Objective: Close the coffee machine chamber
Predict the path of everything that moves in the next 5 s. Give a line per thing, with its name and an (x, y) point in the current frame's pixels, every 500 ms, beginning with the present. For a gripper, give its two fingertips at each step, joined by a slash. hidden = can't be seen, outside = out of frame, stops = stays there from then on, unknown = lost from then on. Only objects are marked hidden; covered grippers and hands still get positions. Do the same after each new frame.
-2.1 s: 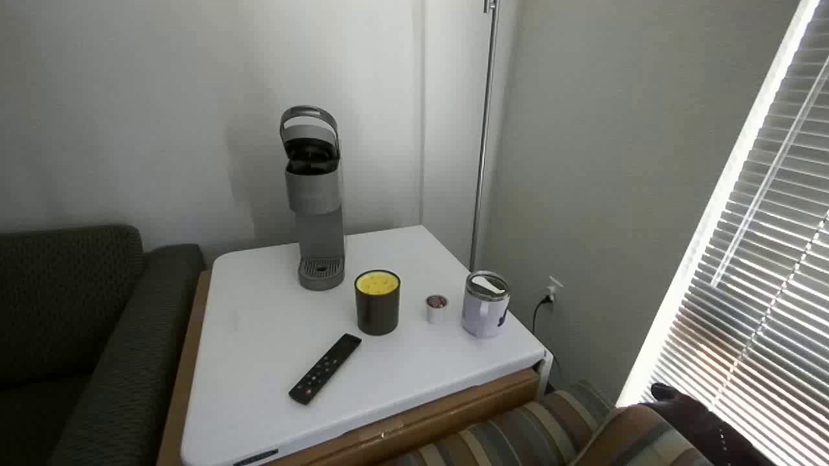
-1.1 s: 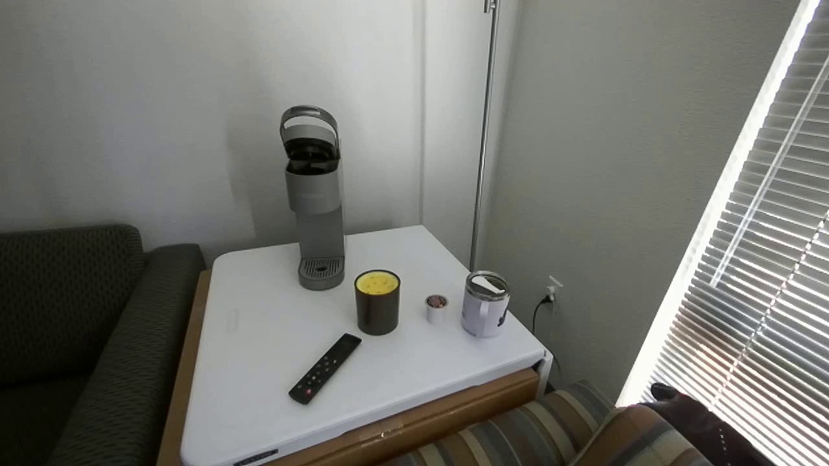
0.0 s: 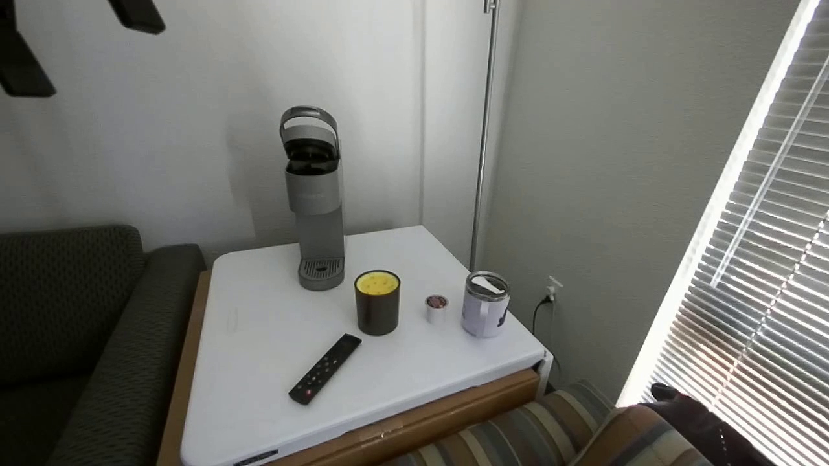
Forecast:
gripper: (152, 25)/(44, 88) (152, 24)/(44, 88) outside/(70, 63) (198, 2)/(148, 69) (190, 20)/(153, 73) (203, 82)/(197, 95) (241, 78)/(233, 77) (263, 75)/(246, 70) (277, 61)/(255, 56) stops

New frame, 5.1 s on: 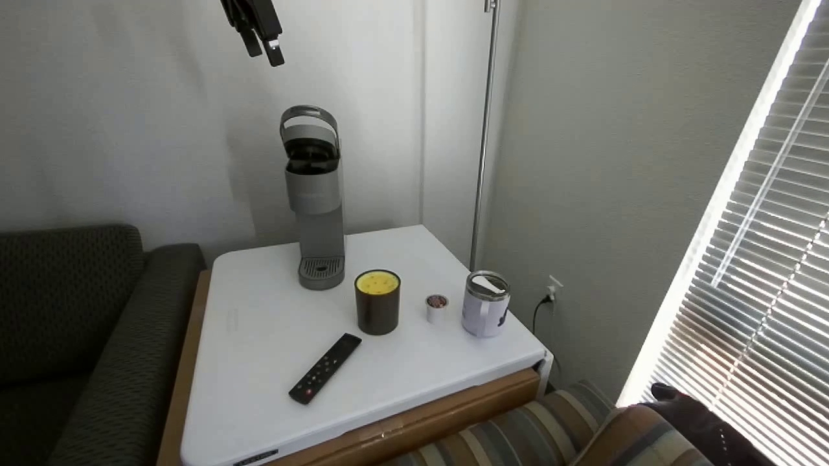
gray coffee machine lid with handle: (311, 135) (311, 135) (311, 135) (311, 135) (311, 135) (311, 137) (310, 142) (310, 147) (310, 151) stops
gripper: (279, 63)/(257, 55) (295, 87)/(284, 82) (294, 87)/(294, 87) (304, 96)/(304, 95) (305, 105)/(305, 105) (305, 108)/(305, 108) (303, 117)/(303, 117) (301, 130)/(300, 130) (300, 139)/(300, 139) stops

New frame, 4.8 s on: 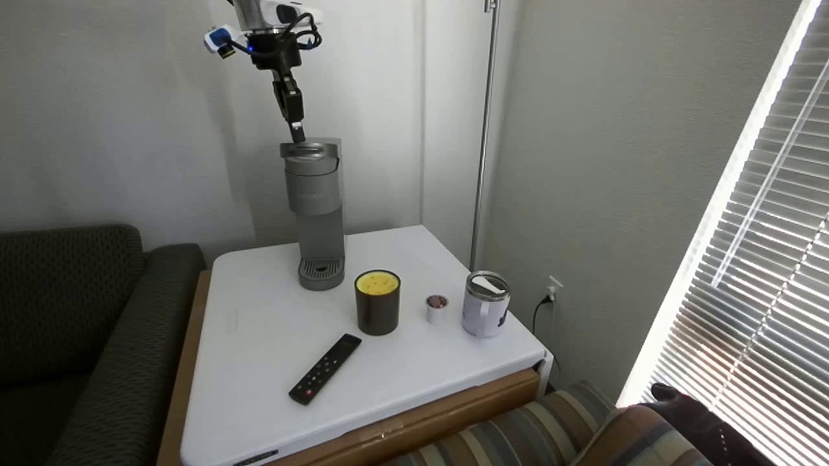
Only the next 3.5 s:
gripper: (301, 142)/(300, 141) (301, 144)/(301, 144) (302, 159)/(302, 159) (302, 164)/(302, 164) (300, 163)/(300, 163) (294, 143)/(294, 142) (288, 111)/(287, 110) (290, 108)/(281, 102)

